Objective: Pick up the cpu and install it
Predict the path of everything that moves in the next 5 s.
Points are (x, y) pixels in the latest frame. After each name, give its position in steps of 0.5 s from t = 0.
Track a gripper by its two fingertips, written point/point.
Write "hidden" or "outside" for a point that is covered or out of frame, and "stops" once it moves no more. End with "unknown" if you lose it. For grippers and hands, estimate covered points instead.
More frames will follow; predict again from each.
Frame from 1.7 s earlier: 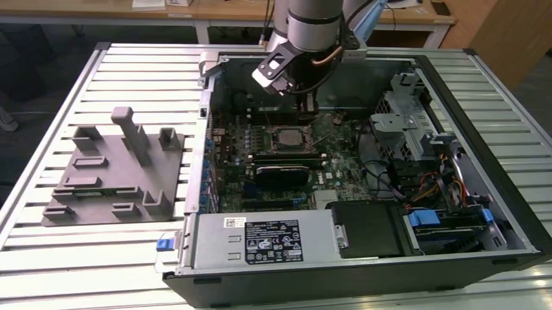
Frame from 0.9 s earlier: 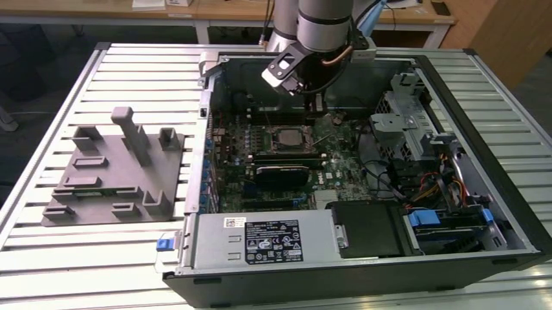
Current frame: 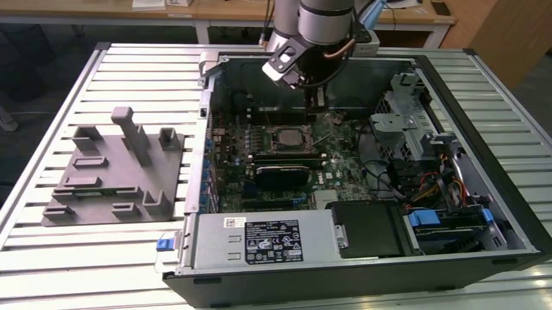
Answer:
gripper: (309, 124)/(309, 124) (310, 121)/(310, 121) (310, 121)/(310, 121) (313, 121)/(313, 121) (320, 121)/(320, 120) (327, 121)/(327, 120) (333, 121)/(333, 121) (336, 122)/(336, 122) (339, 123)/(339, 123) (340, 125)/(340, 125) (339, 128)/(339, 128)

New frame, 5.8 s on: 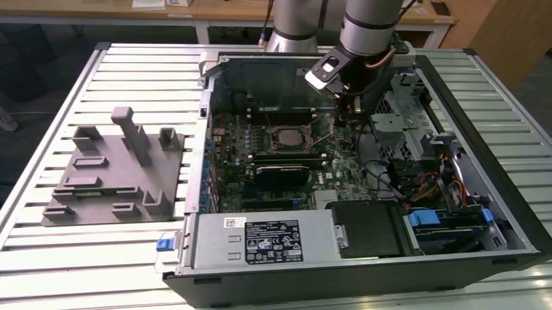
metal CPU socket load plate: (320, 129) (320, 129) (319, 128) (317, 128) (315, 127) (314, 127) (313, 127) (311, 127) stops
gripper: (338, 129)/(338, 129) (336, 129)/(336, 129) (332, 128)/(332, 128) (329, 128)/(329, 127) (324, 127)/(324, 126) (320, 126)/(320, 126) (319, 126)/(319, 126) (317, 126)/(317, 126) stops

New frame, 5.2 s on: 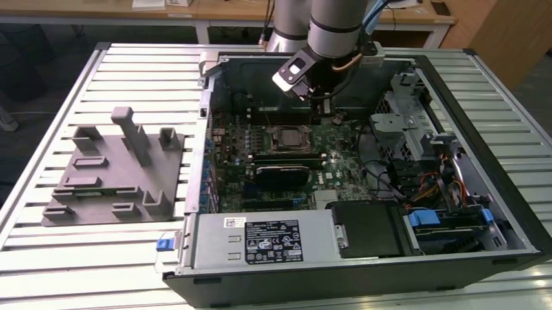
metal CPU socket load plate: (308, 127) (307, 127) (305, 127) (302, 128) (299, 128) (297, 129) stops
gripper: (313, 127)/(313, 127) (313, 127)/(313, 127) (310, 127)/(310, 127) (305, 128)/(305, 127) (301, 129)/(301, 128) (298, 130)/(298, 130) (295, 131)/(295, 131) stops

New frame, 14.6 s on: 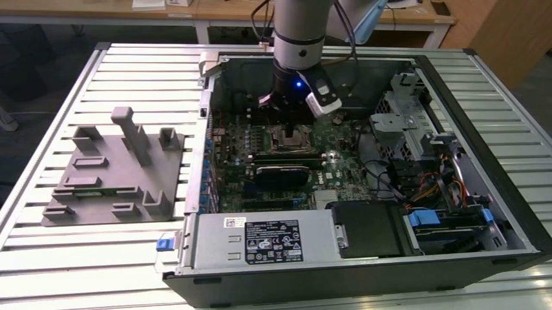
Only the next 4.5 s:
gripper: (289, 138)/(289, 138) (284, 139)/(284, 139) (281, 140)/(281, 140) (281, 140)/(280, 140) stops

